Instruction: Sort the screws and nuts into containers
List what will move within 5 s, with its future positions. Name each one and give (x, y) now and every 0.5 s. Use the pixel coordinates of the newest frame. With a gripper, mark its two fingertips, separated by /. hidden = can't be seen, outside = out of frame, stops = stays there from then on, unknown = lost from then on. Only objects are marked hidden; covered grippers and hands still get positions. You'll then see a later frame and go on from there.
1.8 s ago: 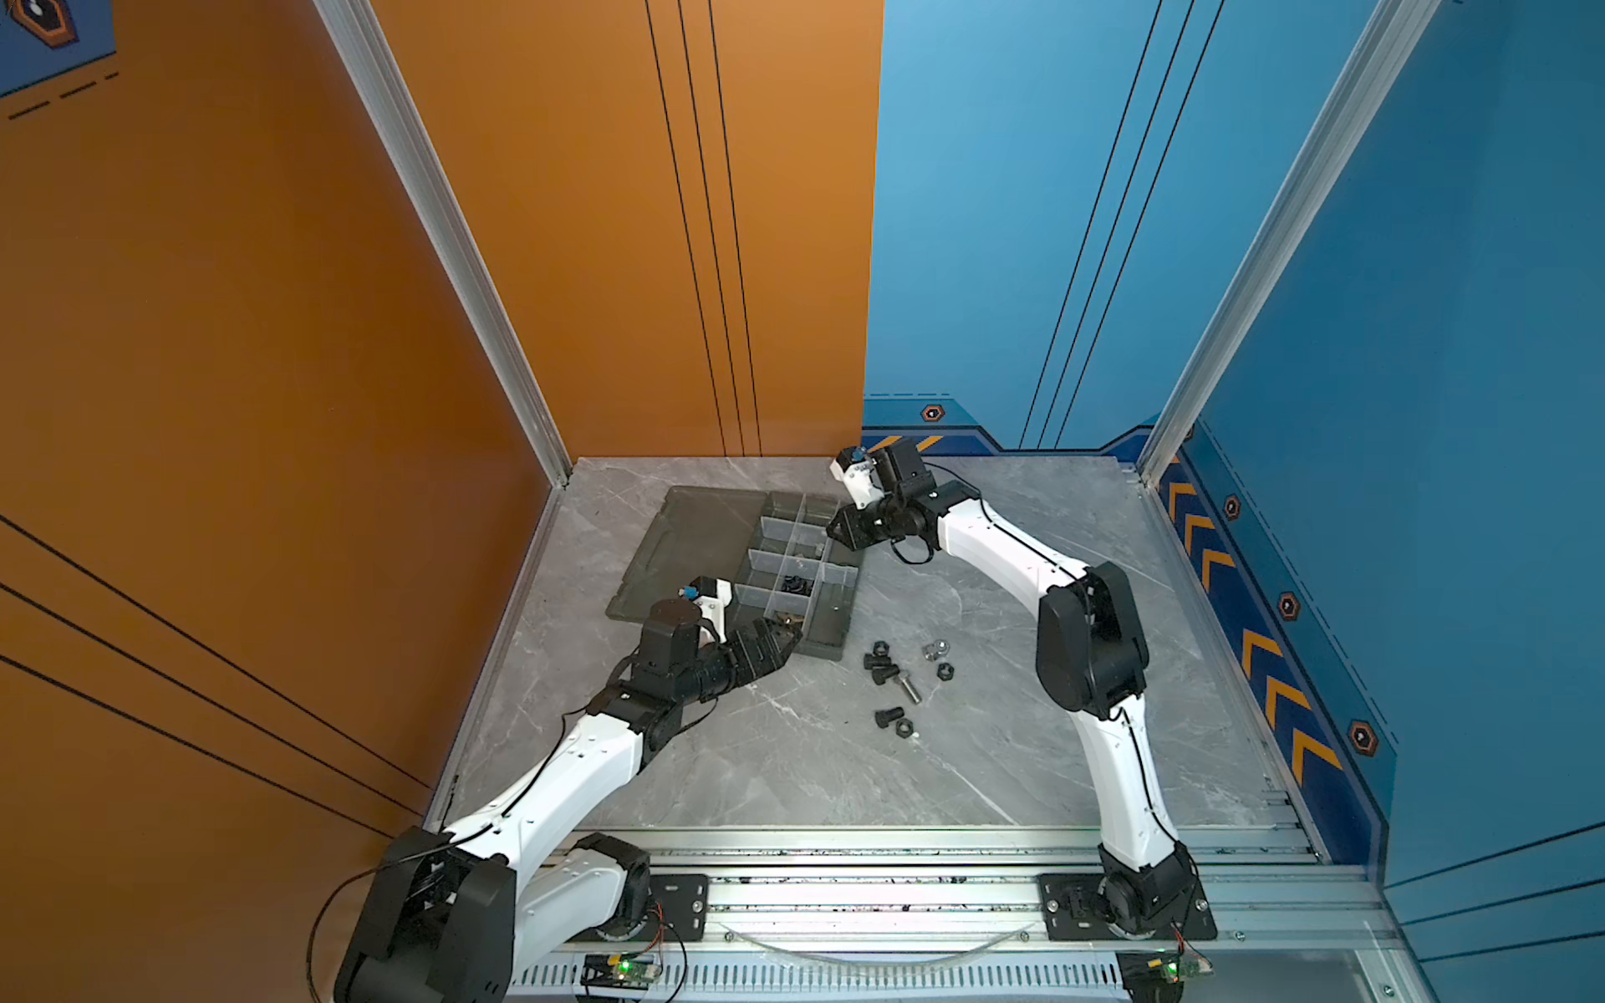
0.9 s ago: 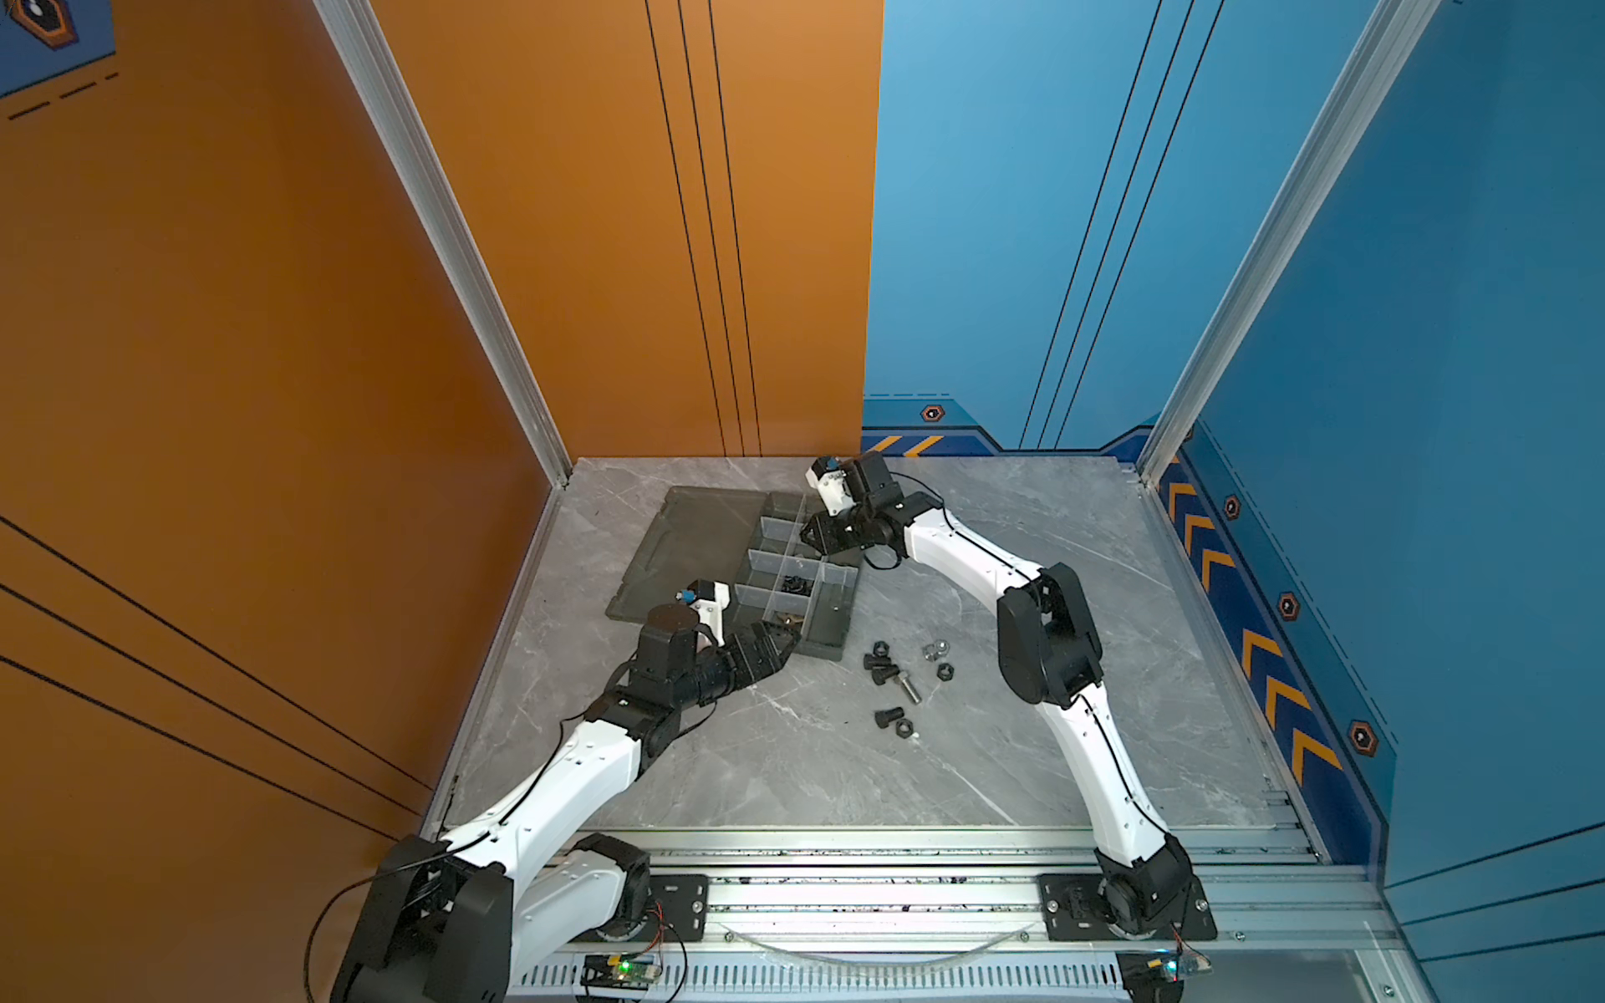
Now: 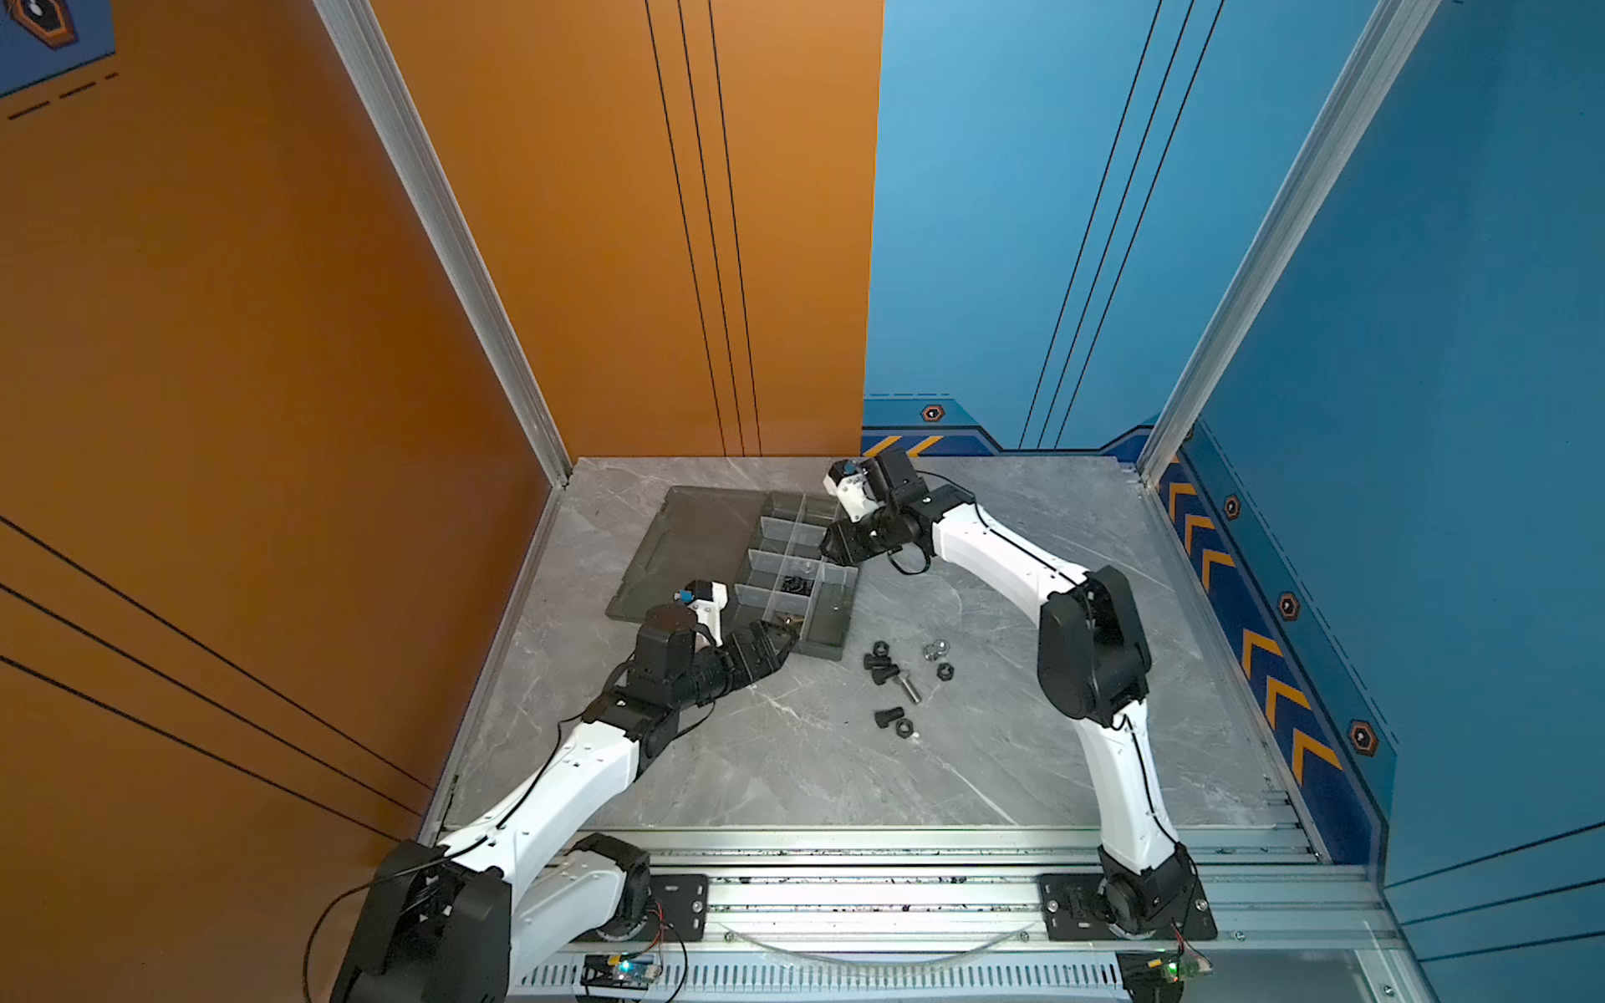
robot's right gripper: (823, 550)/(843, 542) (880, 584)/(904, 576) (912, 631)/(937, 623) (919, 637)/(939, 631) (920, 649)/(937, 643) (922, 657)/(936, 651) (927, 658)/(935, 655) (925, 645)/(929, 644) (876, 543)/(880, 543) (821, 530)/(824, 529) (808, 538)/(821, 536)

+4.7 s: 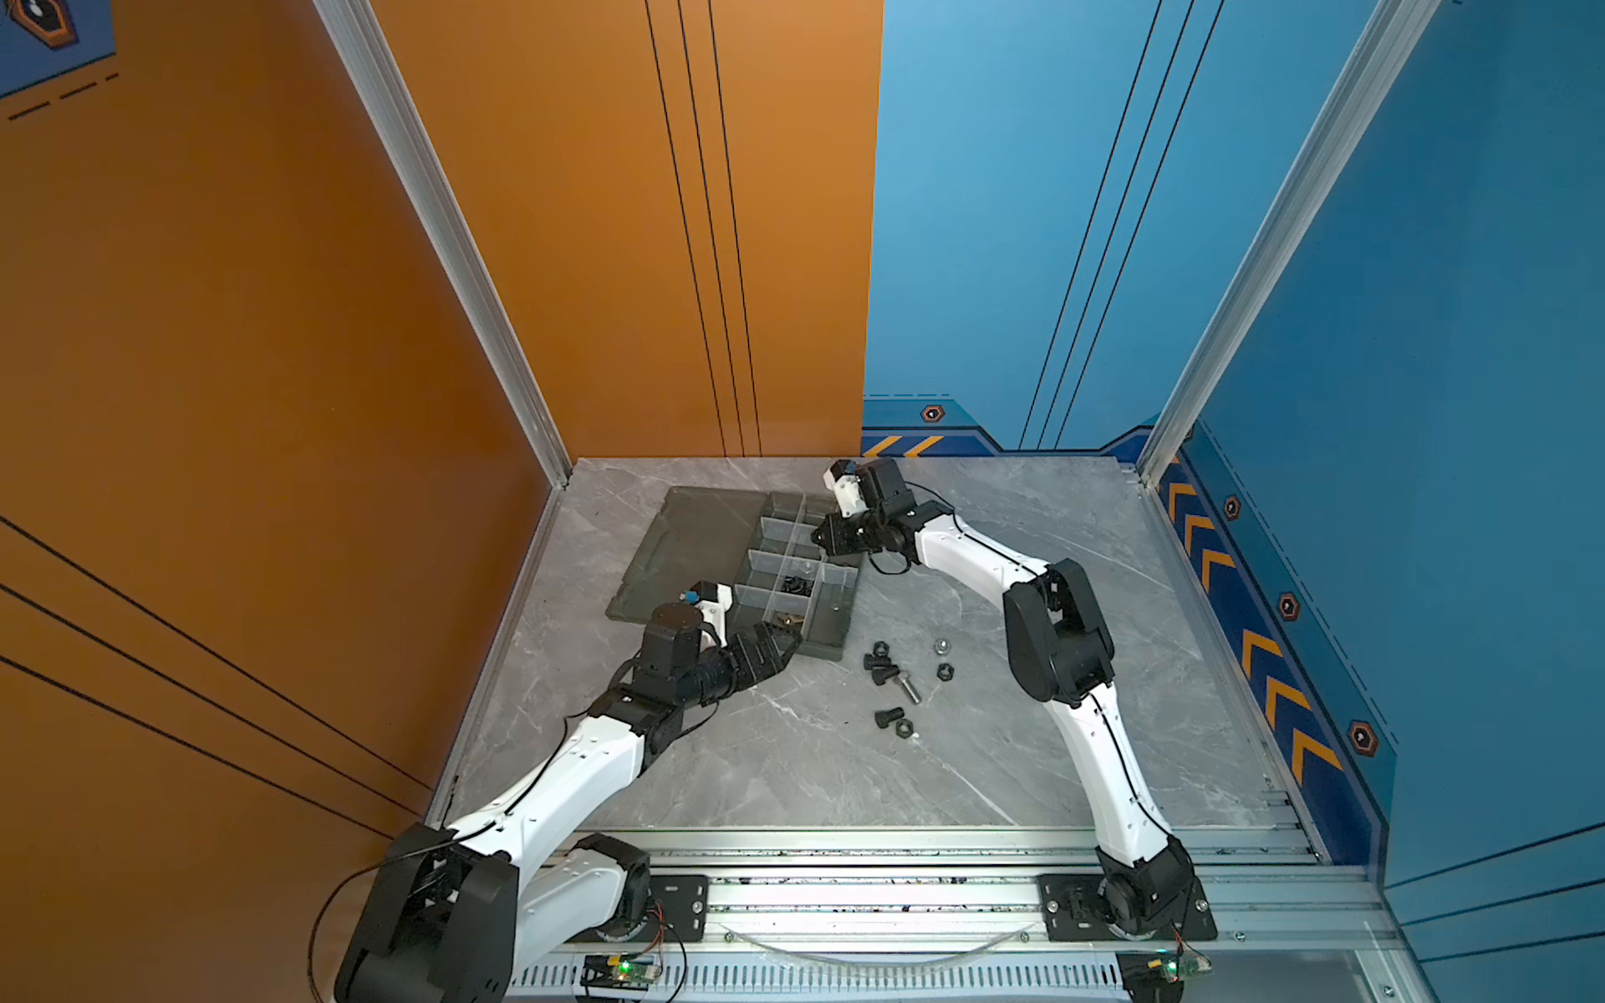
robot's right gripper: (815, 536)/(819, 536) (807, 537)/(822, 536) (827, 539)/(848, 536) (898, 586)/(927, 583) (930, 630)/(959, 628) (930, 638)/(958, 636) (932, 645)/(956, 642) stops

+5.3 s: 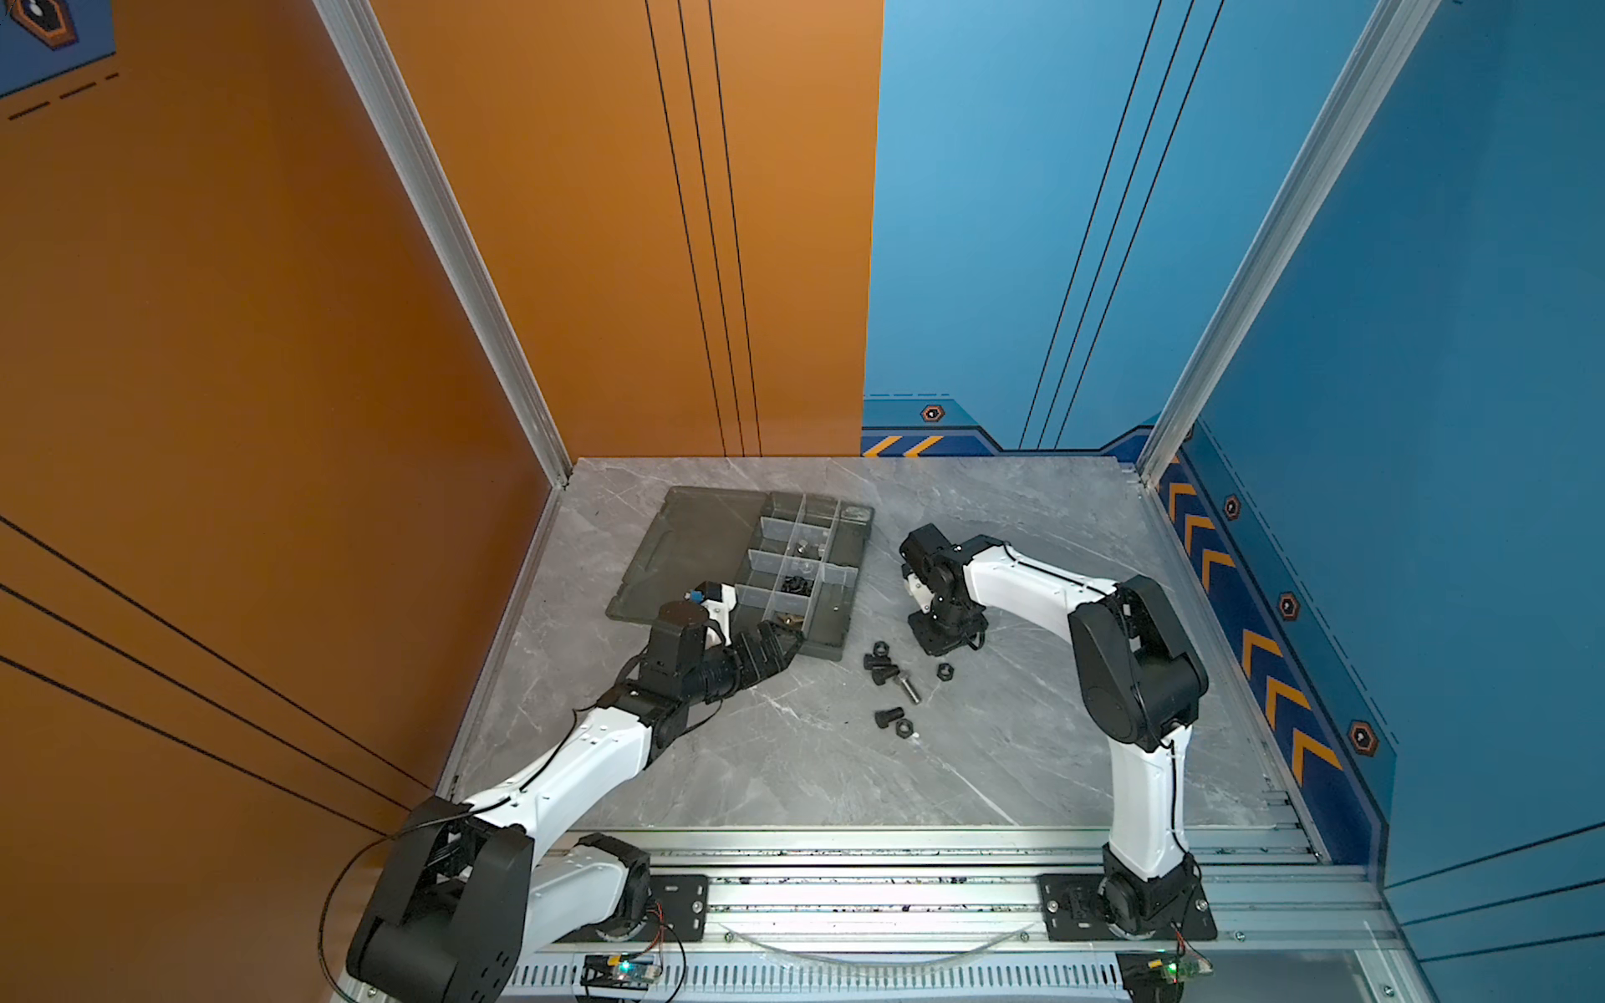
robot's right gripper: (935, 651)/(946, 646) (932, 649)/(943, 645) (883, 570)/(894, 568) (816, 526)/(826, 524) (803, 537)/(813, 536) (798, 533)/(819, 531) (816, 537)/(840, 533) (869, 593)/(895, 586) (909, 681)/(935, 669) (900, 716)/(924, 700) (899, 728)/(923, 712)

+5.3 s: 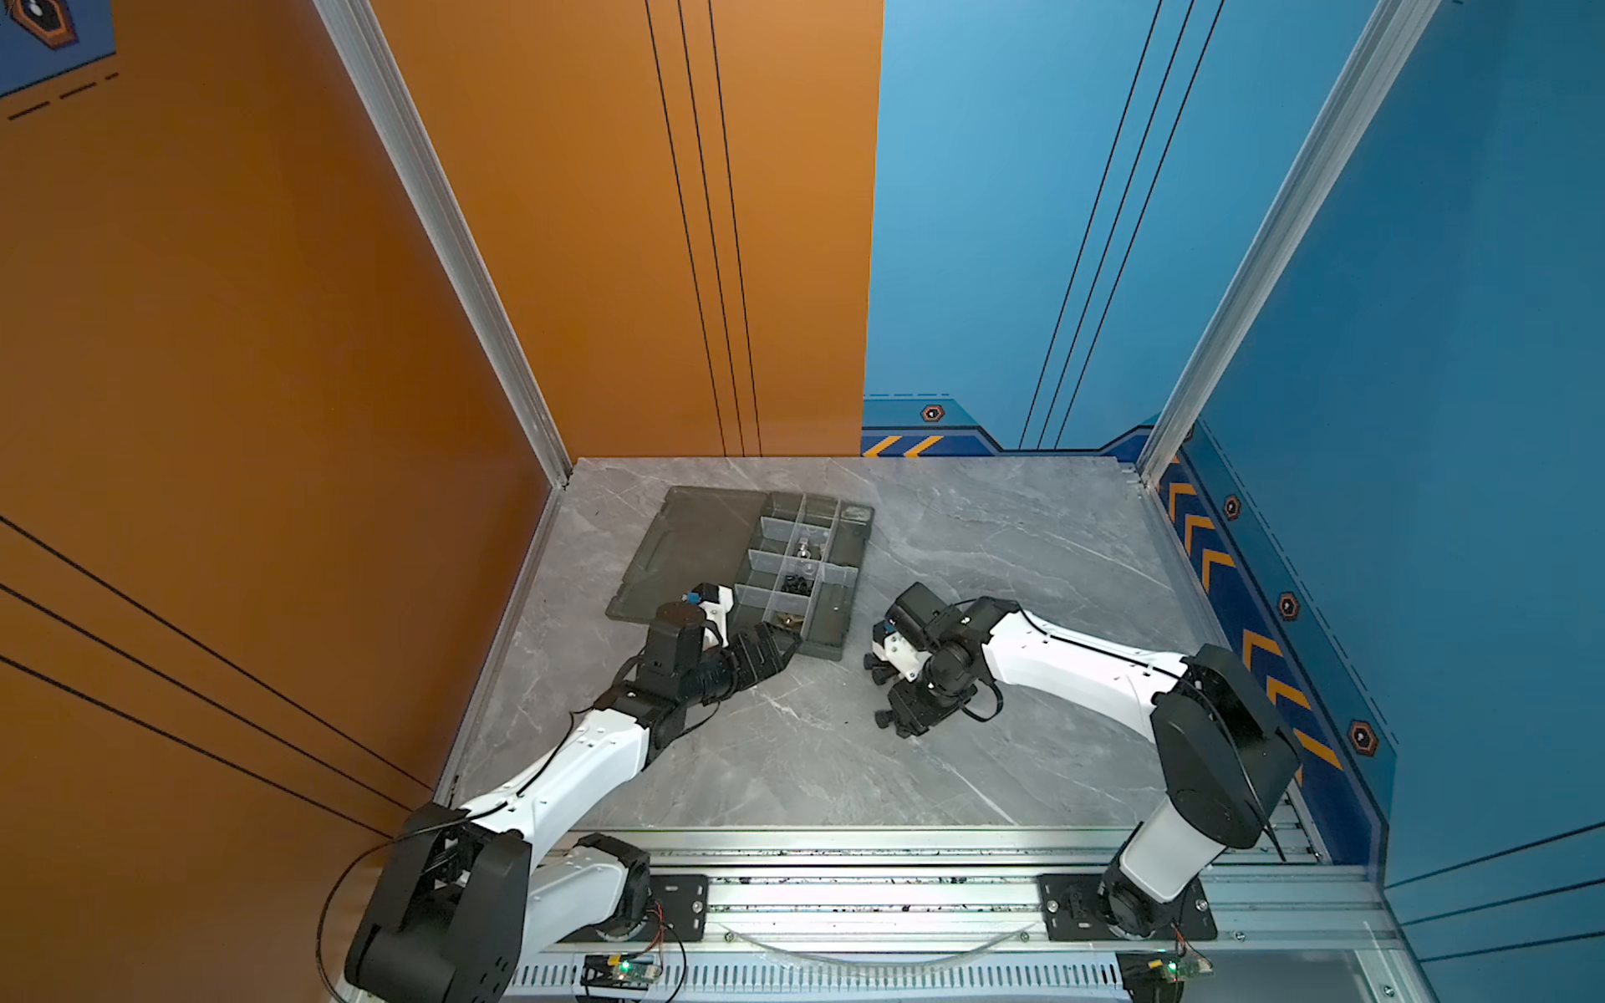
robot's right gripper: (900, 728)/(924, 712) (902, 728)/(927, 713) (903, 740)/(926, 725) (902, 742)/(922, 730) (894, 738)/(913, 726) (900, 732)/(910, 725) (871, 610)/(882, 605) (826, 520)/(836, 518) (822, 511)/(831, 511) stops

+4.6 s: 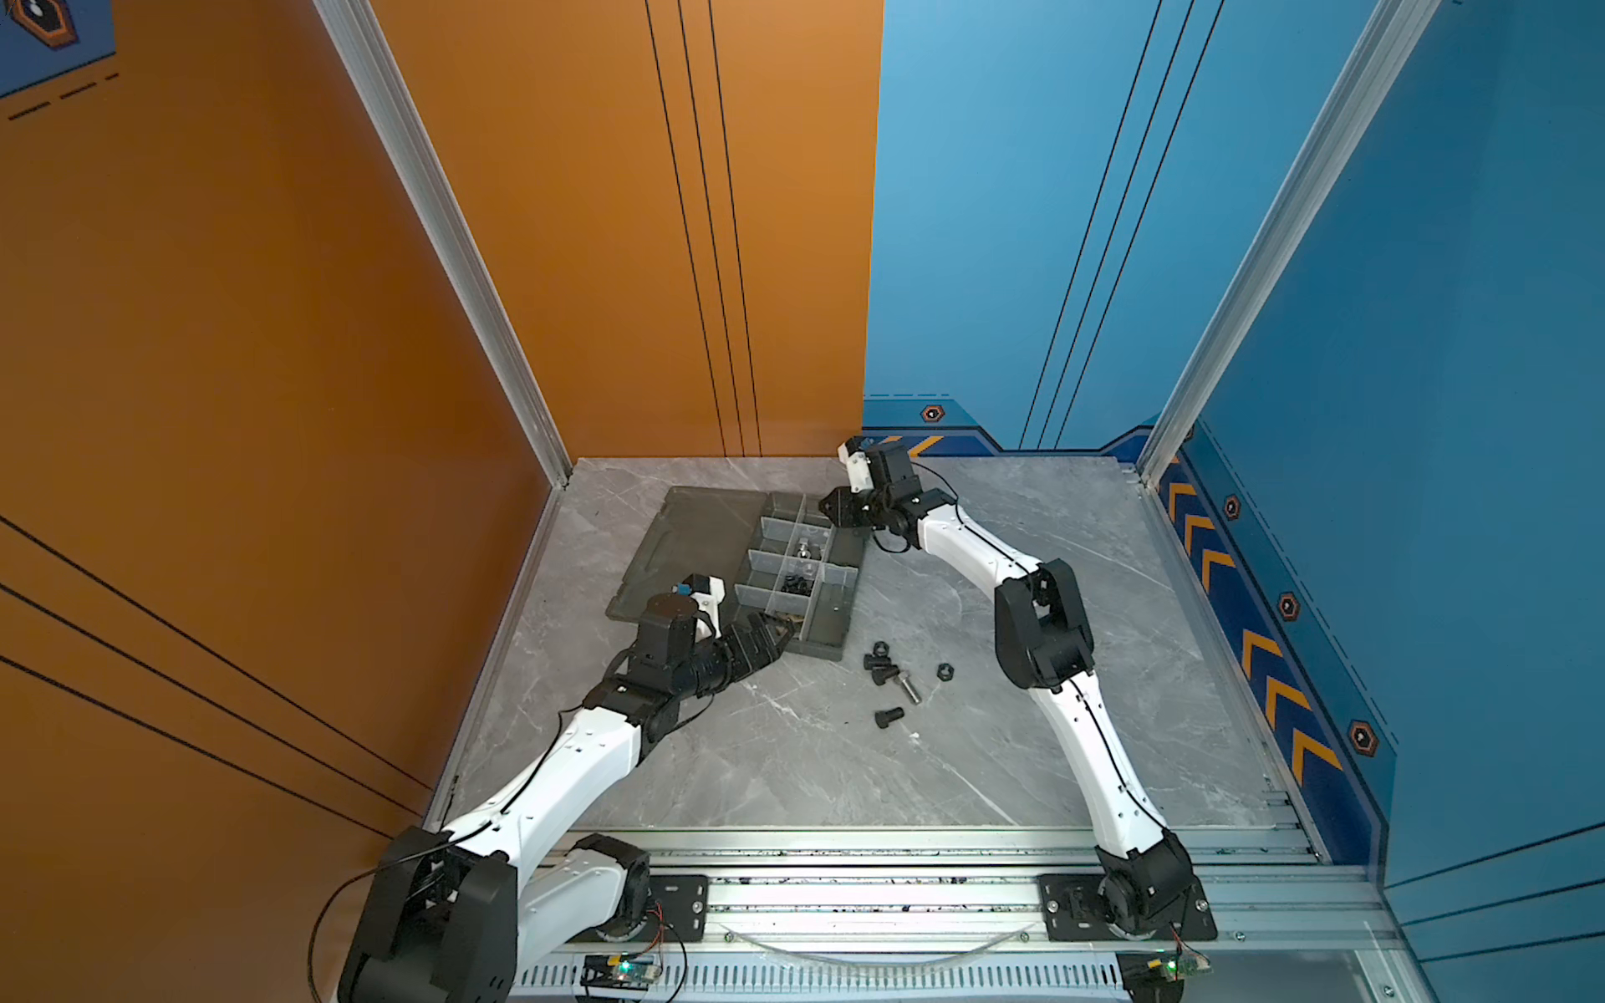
robot's right gripper: (823, 505)/(831, 505) (819, 504)/(836, 503) (830, 514)/(852, 513) (893, 557)/(919, 555) (939, 662)/(969, 660) (939, 674)/(968, 672) (936, 677)/(958, 676) (934, 674)/(955, 672) (939, 673)/(952, 671) (927, 651)/(941, 651) (883, 539)/(895, 539)

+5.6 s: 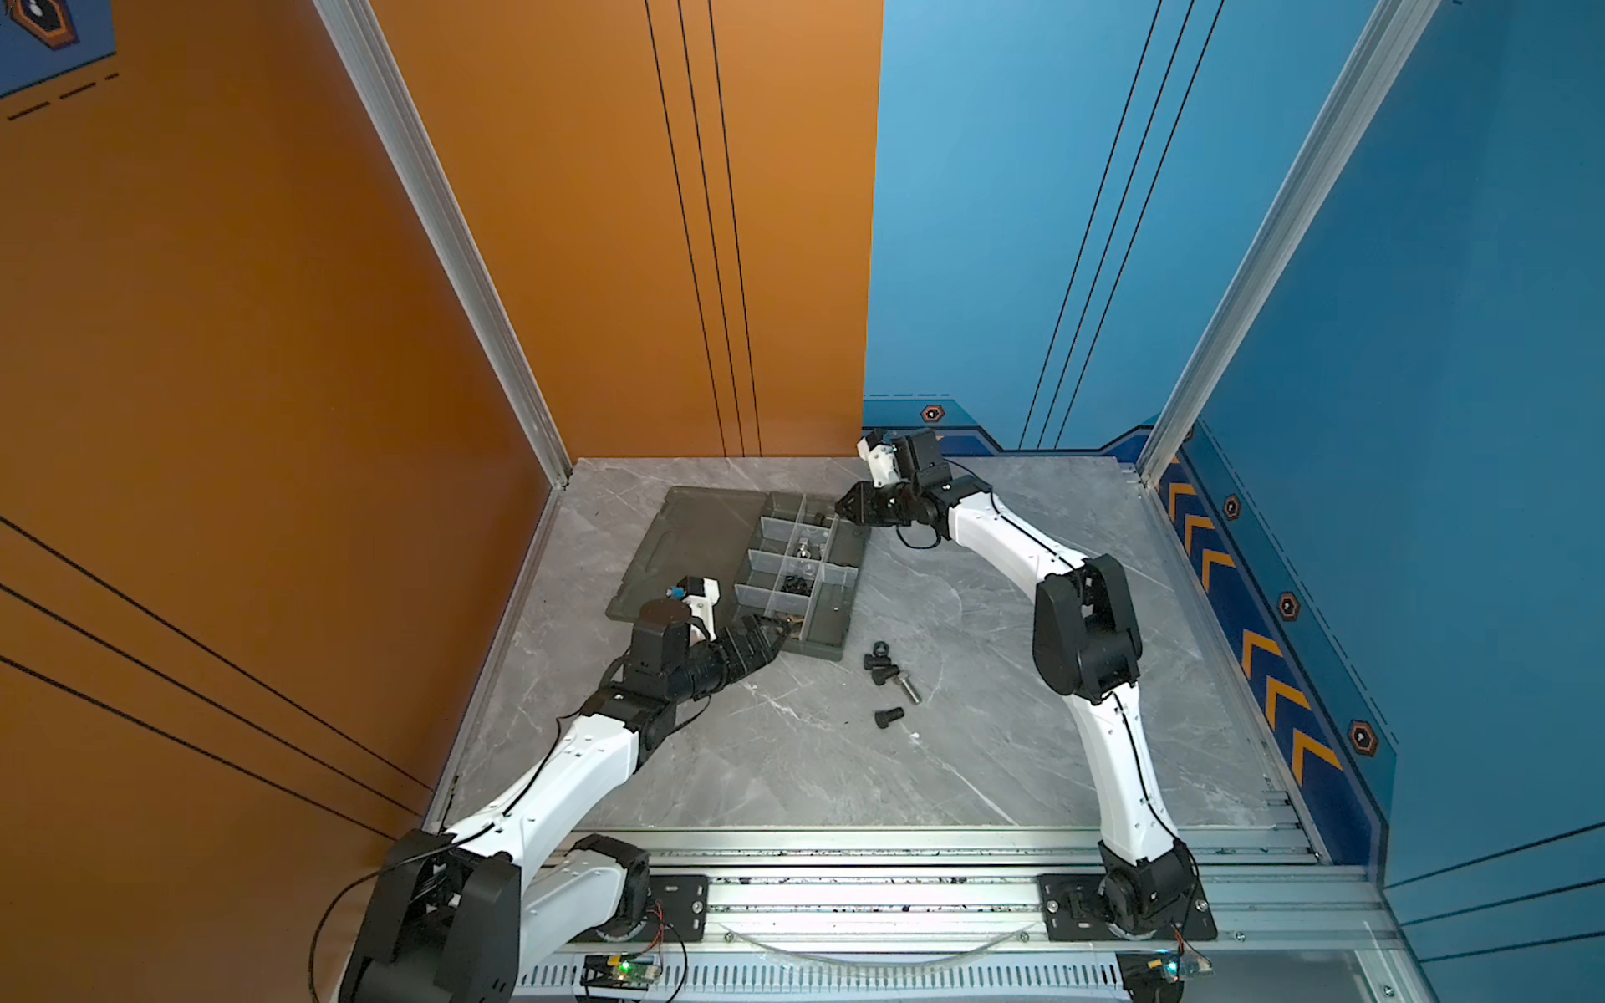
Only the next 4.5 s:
robot's right gripper: (838, 507)/(848, 507) (821, 496)/(830, 497) (820, 499)/(828, 501) (820, 504)/(830, 505) (817, 506)/(834, 507) (853, 536)/(874, 536) (886, 627)/(910, 621) (884, 655)/(908, 646) (883, 655)/(906, 647) (871, 654)/(894, 647)

